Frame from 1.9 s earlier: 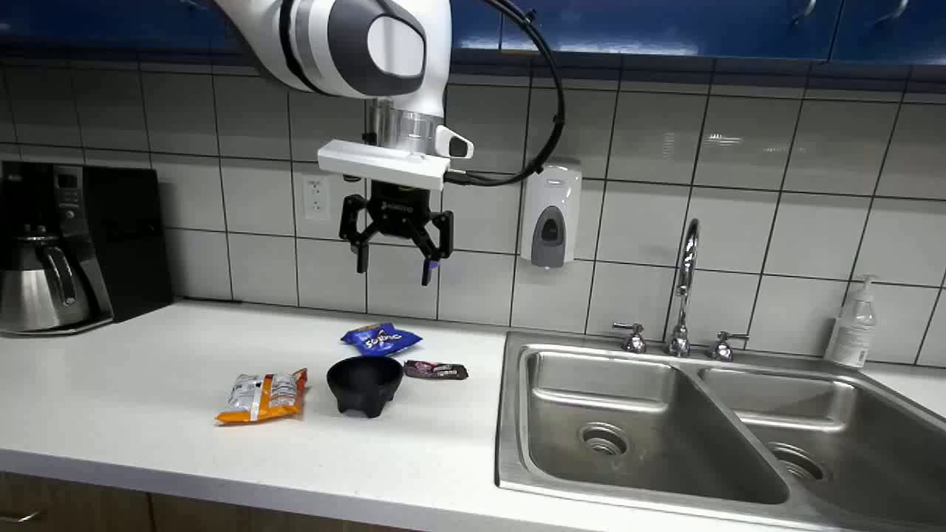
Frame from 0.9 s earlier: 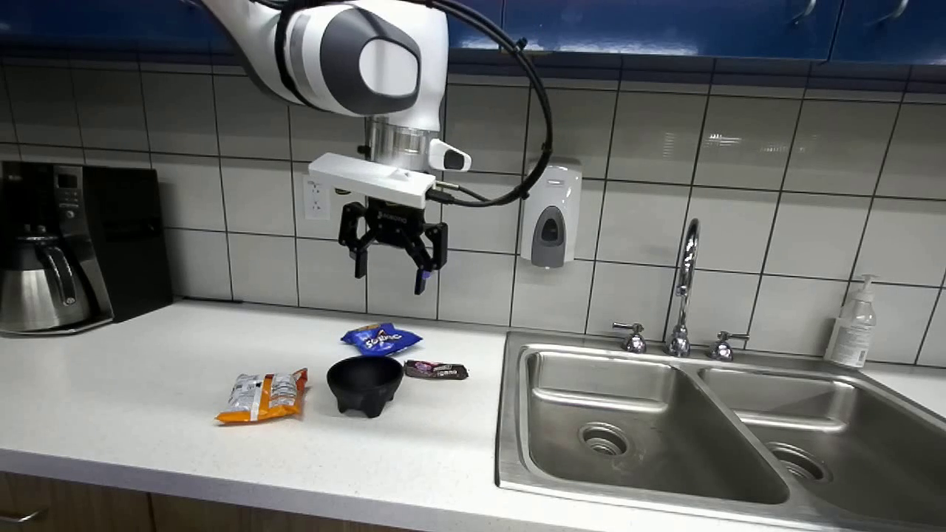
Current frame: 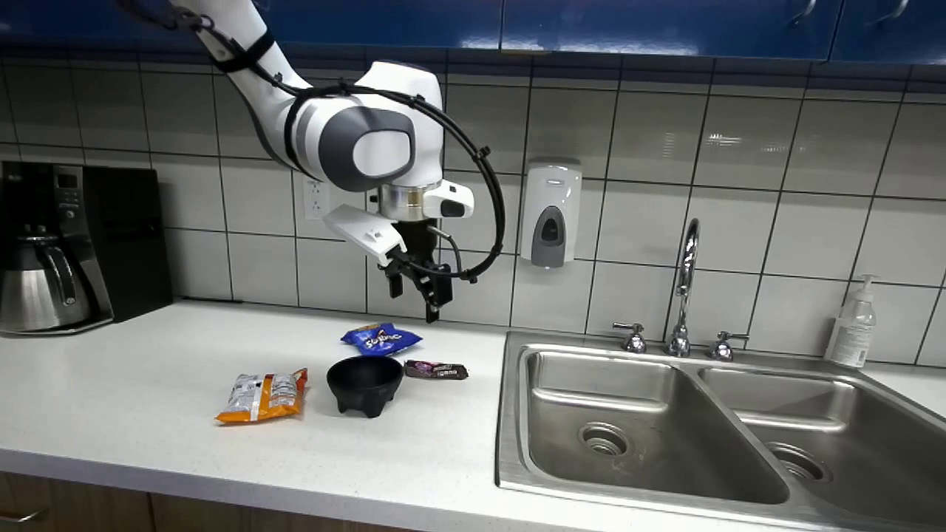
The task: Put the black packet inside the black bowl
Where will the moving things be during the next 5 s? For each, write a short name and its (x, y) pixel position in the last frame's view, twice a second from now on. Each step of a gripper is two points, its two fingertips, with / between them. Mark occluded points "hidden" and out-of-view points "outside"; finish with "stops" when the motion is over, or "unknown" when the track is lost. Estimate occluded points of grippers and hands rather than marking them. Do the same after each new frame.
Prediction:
gripper: (432, 320)/(396, 299) (438, 330)/(411, 306) (445, 344)/(425, 319) (449, 354)/(432, 329) (450, 361)/(434, 337) (451, 368)/(435, 345) (451, 375)/(434, 352) (450, 381)/(434, 359) (448, 380)/(438, 365) (447, 374)/(442, 367) (447, 365)/(443, 359)

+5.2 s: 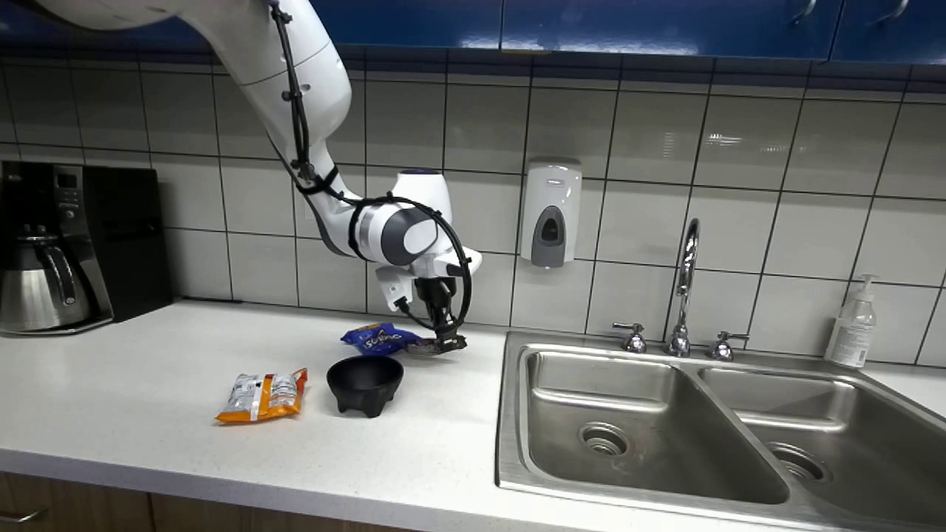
black snack packet: (436, 346) (428, 319) (411, 313) (394, 310) (380, 323) (367, 336) (357, 348) (354, 360) (353, 373) stops
gripper: (447, 352)/(443, 346) (442, 325)/(437, 319) (417, 315)/(412, 309) (410, 314)/(403, 308) (396, 326)/(387, 320) (383, 339)/(374, 332) (382, 351)/(372, 344) (378, 358)/(368, 351) (380, 366)/(361, 354) (390, 367)/(352, 344) (389, 356)/(350, 334)

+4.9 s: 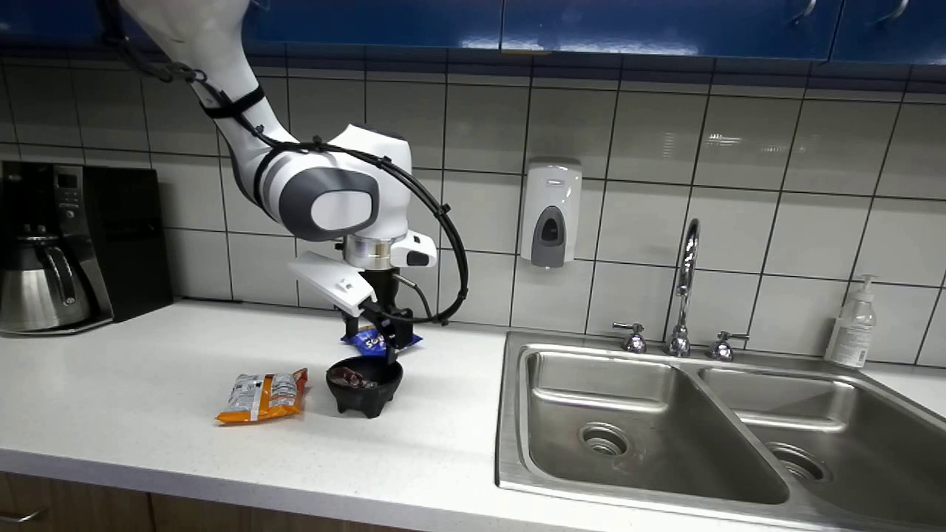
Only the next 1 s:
gripper: (390, 362)/(352, 339) (374, 339)/(331, 320) (339, 322)/(287, 308)

